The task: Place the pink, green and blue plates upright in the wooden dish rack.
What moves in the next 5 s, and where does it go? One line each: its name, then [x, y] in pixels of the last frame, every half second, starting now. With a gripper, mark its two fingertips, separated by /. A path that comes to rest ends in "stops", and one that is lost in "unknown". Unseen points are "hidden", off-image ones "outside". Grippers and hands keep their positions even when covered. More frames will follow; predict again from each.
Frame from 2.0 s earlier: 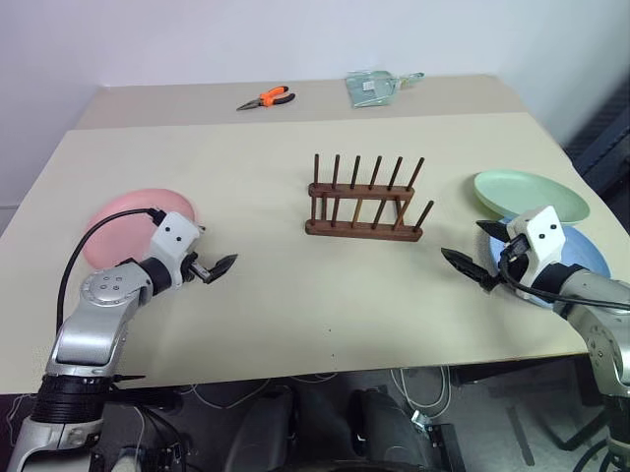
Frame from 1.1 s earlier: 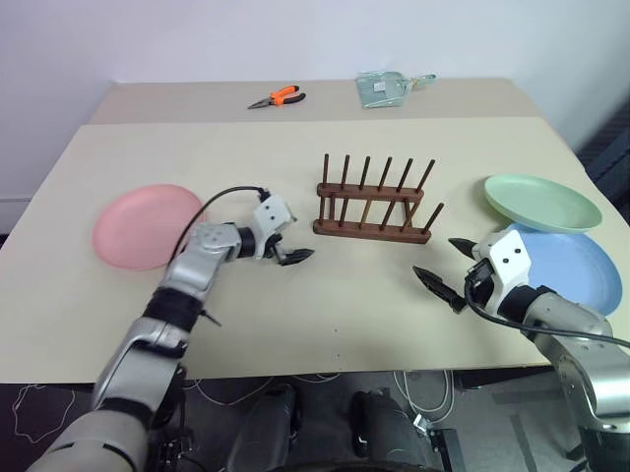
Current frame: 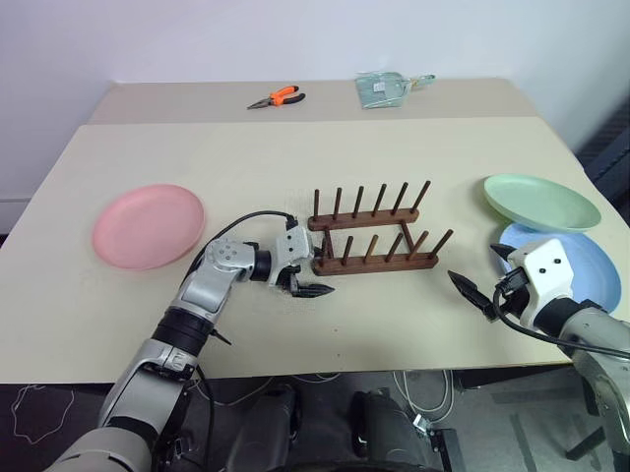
wooden dish rack: [375, 235] [369, 235] [367, 208] [358, 199] stops
pink plate: [149, 226] [143, 230] [147, 228] [138, 231] [140, 231] [146, 225] [207, 111] [287, 82] [350, 98] [442, 70] [432, 123]
green plate: [542, 203] [534, 201] [537, 202] [527, 197] stops
blue plate: [560, 269] [552, 266] [555, 267] [547, 263] stops
left gripper: [335, 289]/[325, 252] [305, 289]/[303, 285] [337, 250]/[334, 246] [293, 239]/[280, 227] [153, 209]/[113, 214] [124, 247]/[109, 247] [157, 126]/[151, 121] [232, 72]/[228, 67] [274, 109]/[263, 102] [260, 194]/[221, 174] [314, 267]/[289, 231]
right gripper: [447, 270]/[489, 245] [437, 287]/[440, 282] [416, 243]/[421, 239] [394, 253]/[423, 228] [376, 256]/[408, 225] [375, 257]/[407, 227] [348, 220]/[378, 174] [333, 187]/[347, 153] [360, 160]/[361, 156] [420, 135]/[426, 133] [421, 164]/[424, 160]

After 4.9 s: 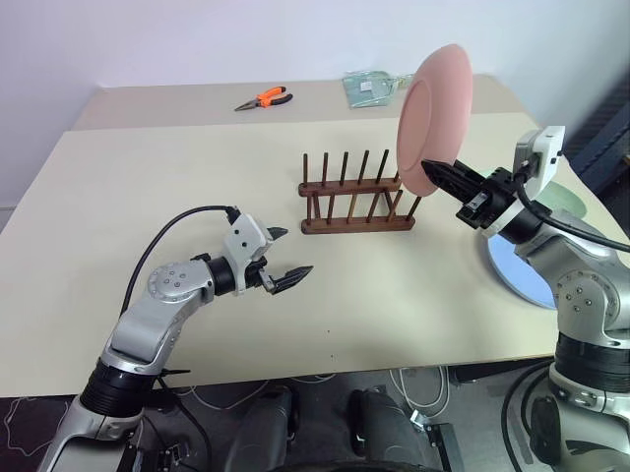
pink plate: [434, 120] [425, 139] [414, 163] stops
green plate: [530, 199] [530, 199] [530, 198] [530, 197] [534, 180] [526, 82] [445, 74] [389, 141] [370, 162] stops
blue plate: [548, 265] [549, 265] [550, 265] [550, 263] [550, 261] [550, 261] [550, 261] [550, 261] [550, 261] [550, 261] [562, 242]
left gripper: [314, 265]/[288, 230] [316, 272]/[291, 235] [315, 273]/[291, 236] [319, 273]/[296, 235] [318, 274]/[295, 236] [297, 263]/[272, 228] [281, 255]/[256, 222] [281, 258]/[255, 225] [285, 264]/[260, 229] [300, 269]/[278, 233] [312, 278]/[291, 239]
right gripper: [420, 163]/[424, 159] [427, 165]/[436, 159] [463, 170]/[488, 154] [521, 205]/[530, 193] [544, 212]/[547, 205] [517, 118]/[524, 114] [429, 112]/[437, 109] [371, 168]/[380, 166] [364, 183]/[390, 153] [466, 261]/[504, 229] [512, 250]/[526, 237]

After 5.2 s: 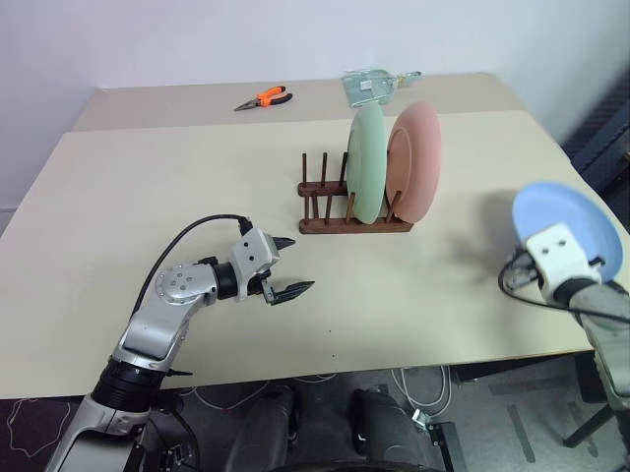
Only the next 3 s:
blue plate: [567, 234] [490, 177] [384, 150] [315, 147] [313, 164] stops
left gripper: [316, 281]/[296, 242] [298, 272]/[277, 235] [280, 263]/[256, 228] [271, 258]/[246, 226] [275, 262]/[249, 229] [266, 266]/[239, 235] [253, 269]/[225, 241]
right gripper: [531, 246]/[534, 240] [462, 182]/[467, 178] [368, 140]/[375, 138] [303, 121]/[315, 122] [314, 136]/[346, 123] [396, 204]/[430, 167] [458, 267]/[489, 243]

